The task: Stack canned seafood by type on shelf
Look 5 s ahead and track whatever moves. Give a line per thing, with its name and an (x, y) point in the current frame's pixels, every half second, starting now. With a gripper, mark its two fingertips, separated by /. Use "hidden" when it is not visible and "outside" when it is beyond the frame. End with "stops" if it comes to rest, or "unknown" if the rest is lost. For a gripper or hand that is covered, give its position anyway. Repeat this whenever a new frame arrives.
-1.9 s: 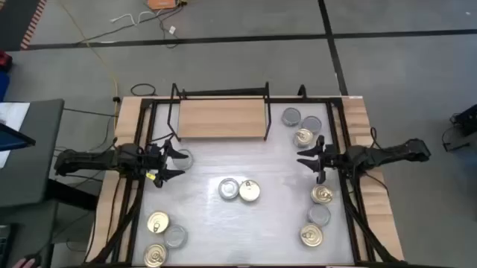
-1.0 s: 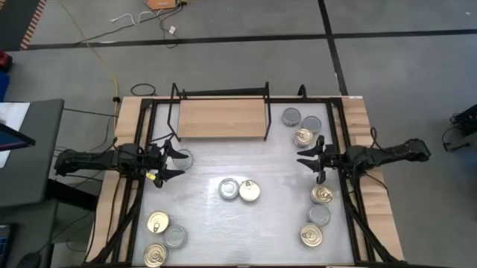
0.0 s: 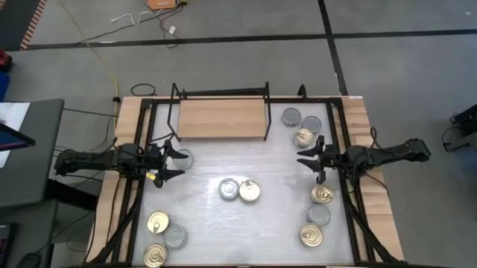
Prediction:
robot's left gripper: (189, 160)/(187, 173) (189, 155)/(187, 167) (184, 134)/(187, 146) (197, 132)/(201, 145) (210, 150)/(218, 157) (209, 164)/(218, 170) (202, 170)/(212, 176) (202, 173)/(211, 179) (210, 173)/(218, 179) (218, 163)/(225, 170) (219, 168)/(224, 175)
robot's right gripper: (297, 160)/(297, 153) (297, 160)/(297, 153) (297, 160)/(297, 153) (297, 160)/(297, 153) (297, 160)/(297, 153) (297, 159)/(297, 153) (301, 142)/(302, 138) (282, 137)/(282, 137) (264, 162)/(265, 162) (270, 181)/(272, 181) (279, 190)/(279, 190)

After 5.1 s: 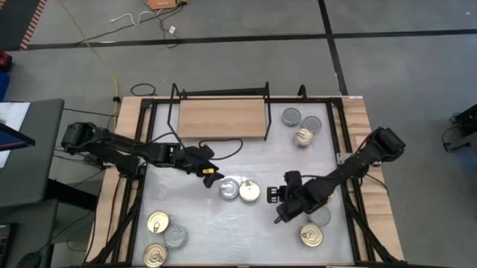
silver can: (229, 189) (229, 189) (229, 189) (225, 188) (208, 183) (196, 180) (189, 178) stops
robot's left gripper: (220, 170)/(224, 176) (235, 175)/(235, 175) (232, 178)/(232, 178) (229, 189)/(229, 189) (203, 180)/(203, 180) (228, 180)/(228, 180) (232, 175)/(232, 175) (232, 179)/(232, 179) (231, 177)/(234, 180) (231, 178)/(235, 180) (228, 182)/(232, 184)
robot's right gripper: (278, 191)/(278, 191) (283, 189)/(283, 189) (288, 183)/(288, 183) (276, 183)/(276, 183) (275, 189)/(275, 189) (277, 189)/(277, 189) (276, 189)/(277, 189) (265, 190)/(267, 190) (259, 192)/(265, 191) (254, 189)/(258, 189) (255, 189)/(258, 189)

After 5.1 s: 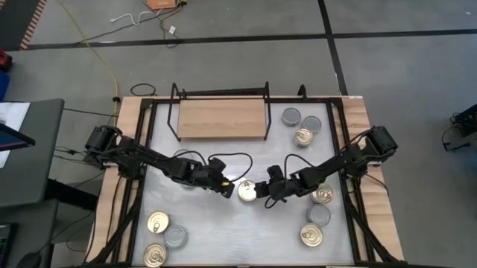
robot's left gripper: (228, 181)/(233, 184) (227, 187)/(236, 192) (230, 191)/(239, 194) (232, 193)/(241, 196) (228, 191)/(237, 194) (235, 193)/(244, 195) (235, 195)/(244, 196) (237, 197)/(246, 198) (238, 197)/(247, 198) (239, 201)/(246, 200) (241, 198)/(248, 196)

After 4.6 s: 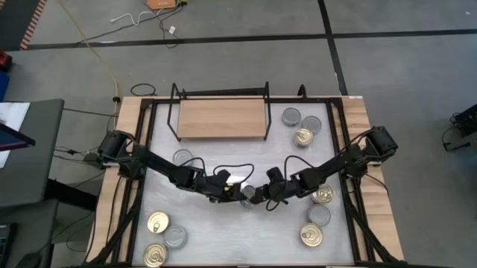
robot's left gripper: (239, 200)/(247, 199) (240, 199)/(248, 197) (239, 198)/(246, 196) (239, 196)/(247, 194) (243, 200)/(250, 198) (254, 210)/(260, 207) (239, 202)/(248, 200) (240, 203)/(248, 202) (239, 199)/(247, 200) (234, 192)/(242, 196) (239, 209)/(247, 210)

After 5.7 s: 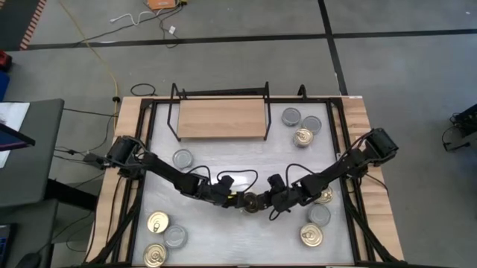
gold pull-tab can: (250, 203) (250, 202) (251, 196) (252, 175) (244, 128) (248, 107) (251, 107) (251, 107) stops
robot's left gripper: (242, 203)/(250, 204) (244, 201)/(249, 201) (244, 199)/(249, 199) (246, 175)/(252, 174) (235, 124)/(240, 121) (242, 107)/(247, 105) (246, 109)/(251, 106) (245, 109)/(251, 105) (244, 111)/(251, 107) stops
robot's right gripper: (258, 200)/(258, 200) (257, 199)/(258, 199) (261, 194)/(264, 193) (281, 204)/(284, 200) (280, 202)/(284, 200) (279, 182)/(284, 181) (280, 176)/(284, 175) stops

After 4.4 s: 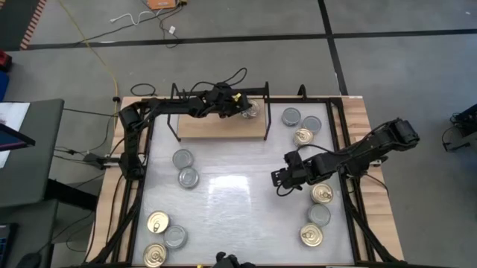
silver can: (189, 178) (189, 178) (189, 178) (189, 178) (189, 178) (189, 178) (189, 178) hidden hidden (228, 205) (232, 210)
robot's left gripper: (244, 110)/(252, 107) (243, 113)/(251, 110) (243, 108)/(251, 105) (243, 99)/(251, 96) (242, 105)/(251, 111) (239, 160)/(247, 170) (225, 181)/(232, 190) (184, 169)/(194, 176) (184, 177)/(194, 185) (222, 187)/(230, 195) (220, 191)/(229, 196)
robot's right gripper: (278, 175)/(283, 174) (278, 175)/(283, 174) (278, 175)/(283, 174) (278, 176)/(283, 175) (279, 183)/(284, 181) (280, 194)/(283, 192) (273, 198)/(274, 197) (250, 196)/(251, 195) (243, 196)/(244, 196) (266, 201)/(267, 201) (273, 202)/(275, 201)

